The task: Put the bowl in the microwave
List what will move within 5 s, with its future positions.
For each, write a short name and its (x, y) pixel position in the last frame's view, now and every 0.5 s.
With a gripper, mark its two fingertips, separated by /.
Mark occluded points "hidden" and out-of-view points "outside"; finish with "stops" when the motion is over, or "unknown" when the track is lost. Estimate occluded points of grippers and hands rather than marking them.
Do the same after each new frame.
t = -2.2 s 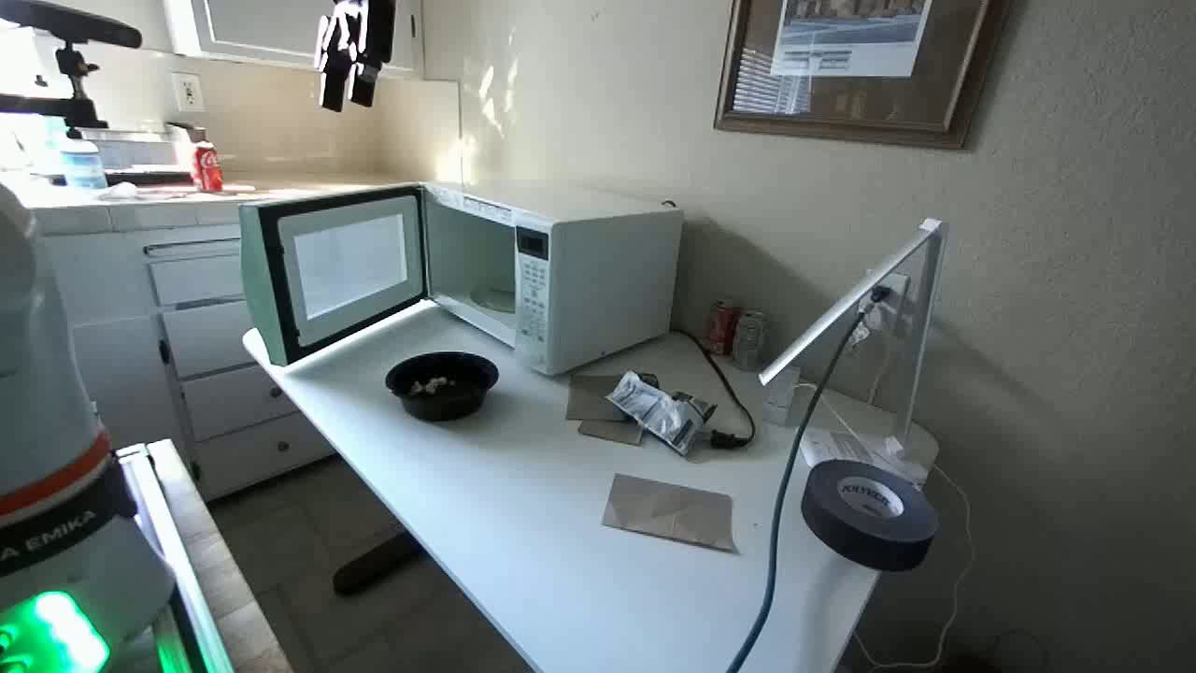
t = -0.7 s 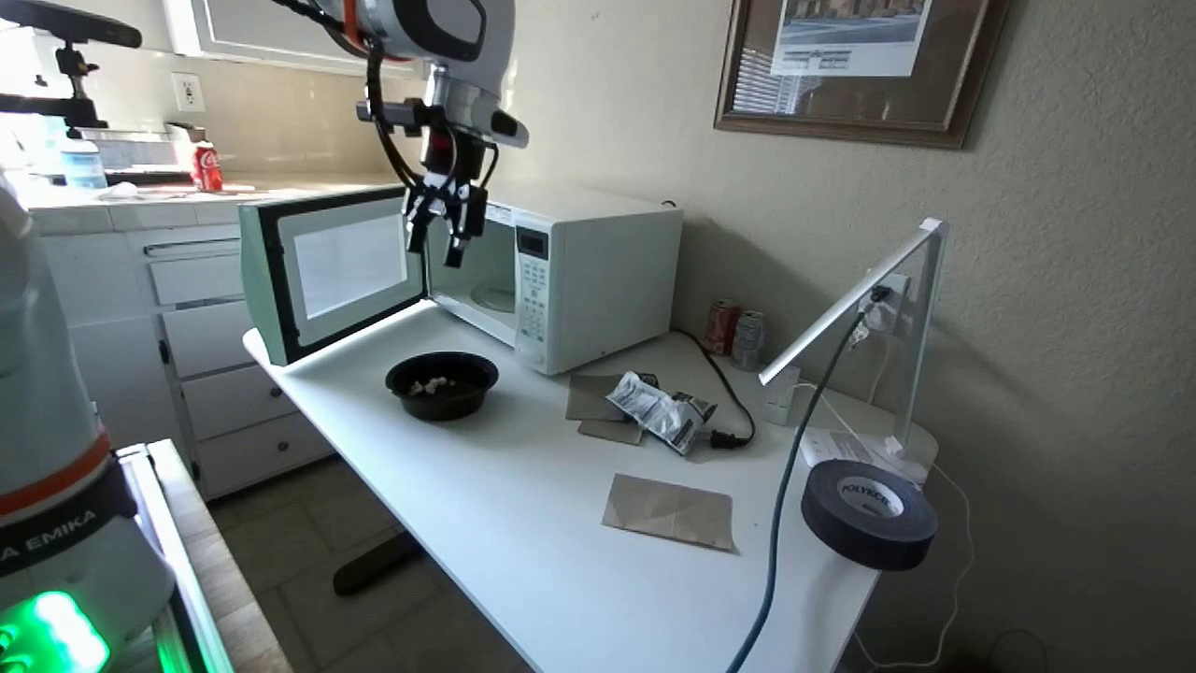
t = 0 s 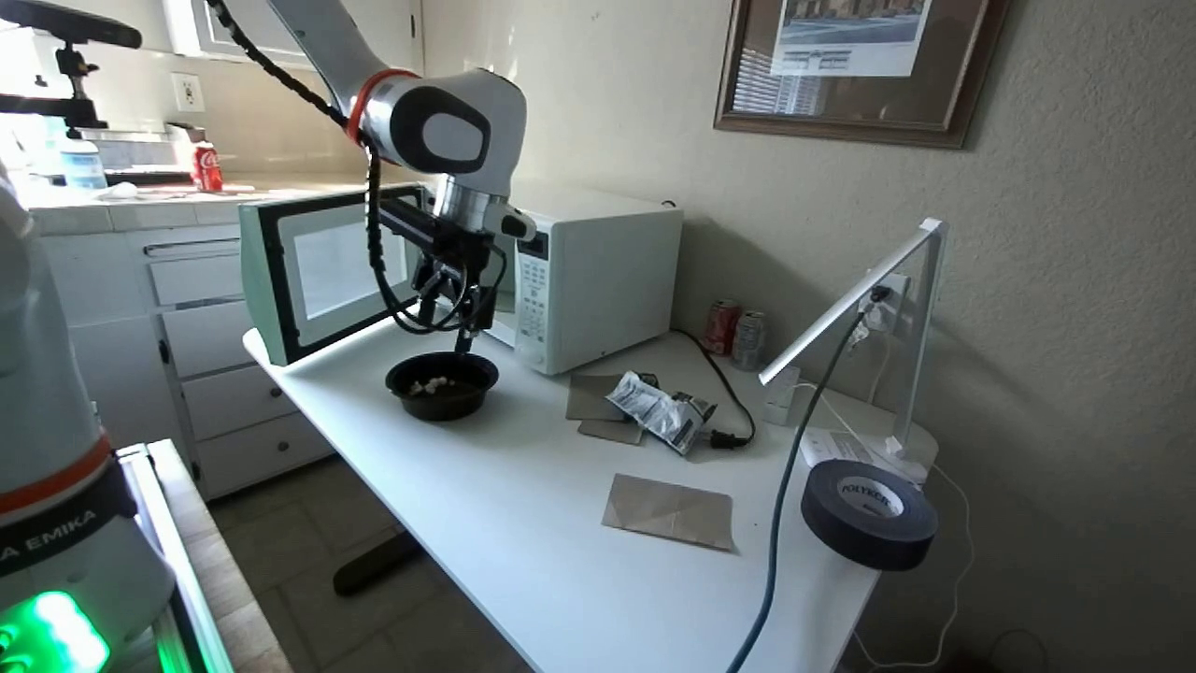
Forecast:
black bowl with food: (441, 385) (441, 385) (441, 385) (439, 384) (437, 383) (415, 387) (410, 377) (410, 358) (421, 336) (424, 329) (427, 308)
gripper: (463, 351)/(427, 326) (462, 360)/(426, 334) (457, 405)/(419, 375) (463, 417)/(427, 386) (457, 411)/(443, 398) (454, 405)/(451, 402) (436, 390)/(434, 386) (429, 357)/(428, 353) (435, 340)/(434, 335) (436, 341)/(435, 337) (434, 319)/(434, 315)

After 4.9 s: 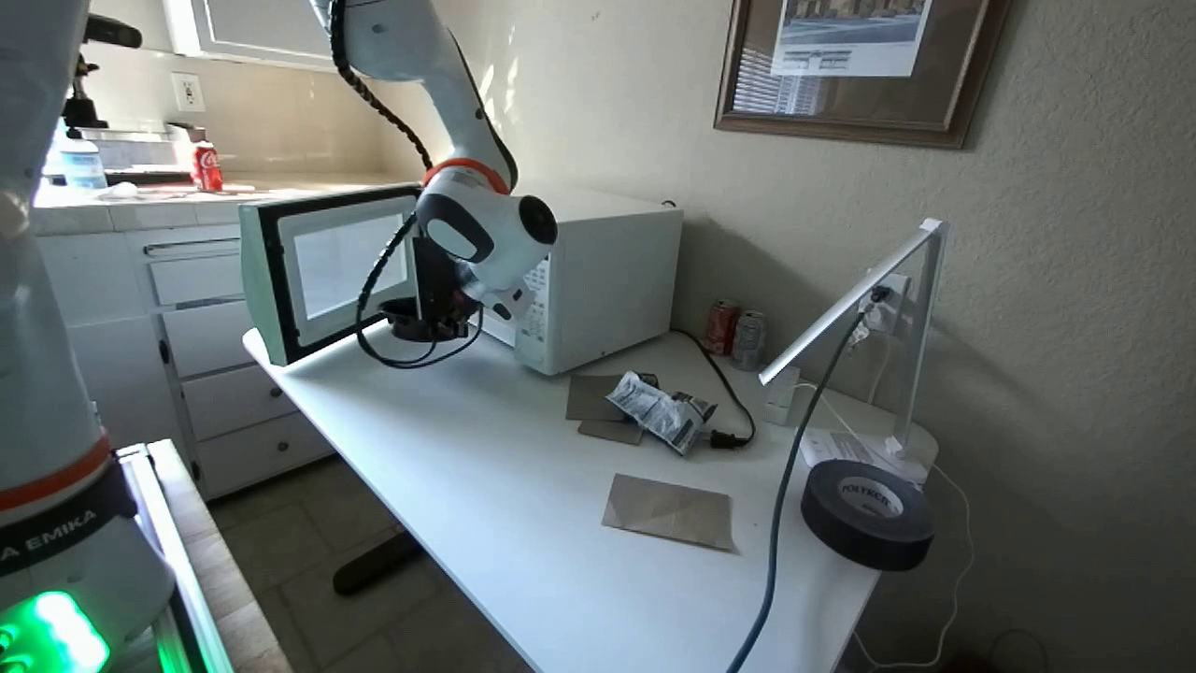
black bowl with food: (428, 316) (426, 288) (437, 278) (447, 277) (460, 279) (475, 282) (482, 284) stops
gripper: (435, 327)/(434, 323) (432, 302)/(432, 297) (439, 292)/(439, 288) (455, 289)/(454, 285) (460, 290)/(460, 287) (474, 291)/(475, 287) (475, 293)/(476, 289) (478, 293)/(478, 289) (480, 296)/(481, 287) (477, 304)/(483, 275) (470, 305)/(473, 267)

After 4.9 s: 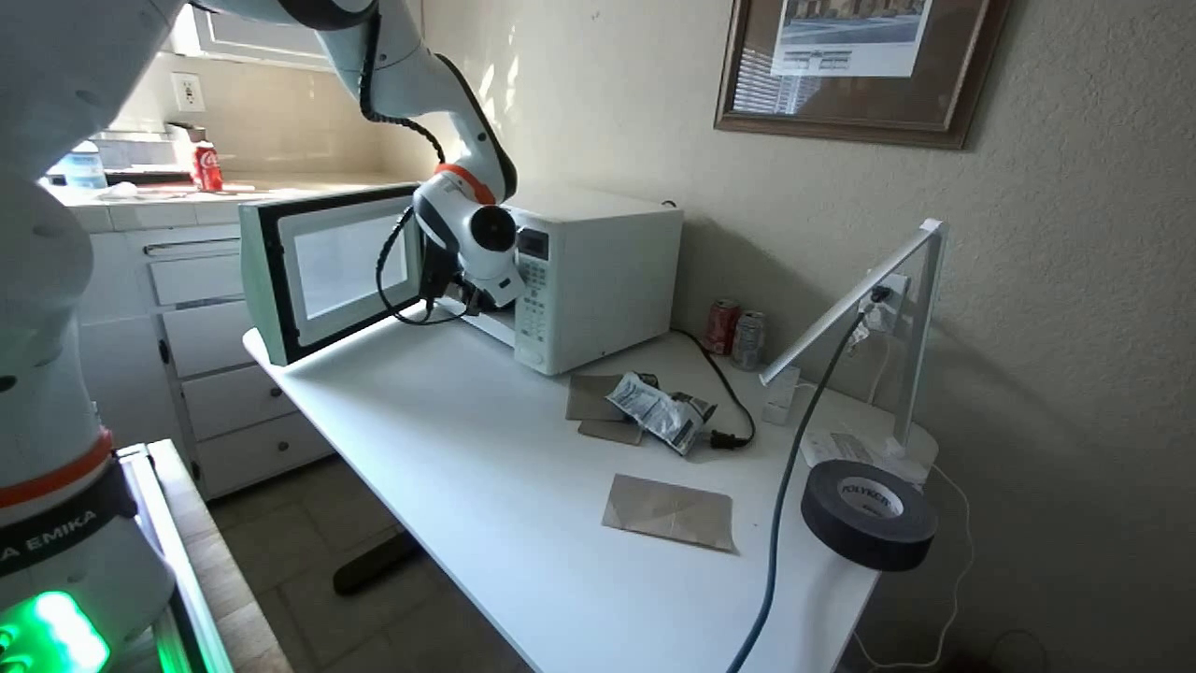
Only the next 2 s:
gripper: (471, 306)/(475, 268) (456, 297)/(453, 257) (448, 287)/(440, 245) (459, 275)/(445, 235) (460, 273)/(441, 233)

